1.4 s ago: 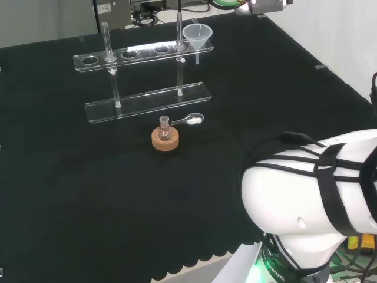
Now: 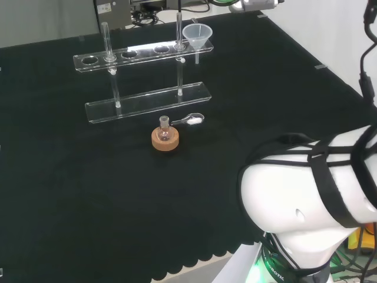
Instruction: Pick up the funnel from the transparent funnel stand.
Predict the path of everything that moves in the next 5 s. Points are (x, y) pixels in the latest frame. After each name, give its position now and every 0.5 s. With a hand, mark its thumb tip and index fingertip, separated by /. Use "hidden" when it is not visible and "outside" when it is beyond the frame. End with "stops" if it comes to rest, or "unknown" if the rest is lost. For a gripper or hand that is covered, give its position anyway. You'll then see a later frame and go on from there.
white robot hand: outside outside outside (196, 8)/(204, 0) (196, 21)/(201, 0) (198, 30)/(200, 2) (198, 38)/(198, 6) (196, 45)/(196, 10) (193, 48)/(192, 14) (192, 51)/(190, 18) (194, 53)/(190, 23)

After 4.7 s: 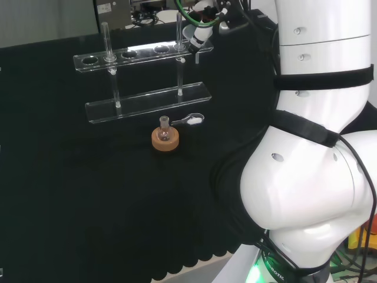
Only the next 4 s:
translucent plastic funnel: (197, 37) (197, 37) (197, 37) (197, 37) (197, 37) (197, 31) (197, 24) (198, 13) (199, 5)
white robot hand: (192, 52)/(189, 19) (196, 53)/(190, 25) (196, 53)/(191, 27) (197, 53)/(192, 28) (197, 52)/(193, 30) (197, 46)/(192, 25) (197, 39)/(192, 18) (198, 27)/(193, 8) (199, 18)/(194, 0)

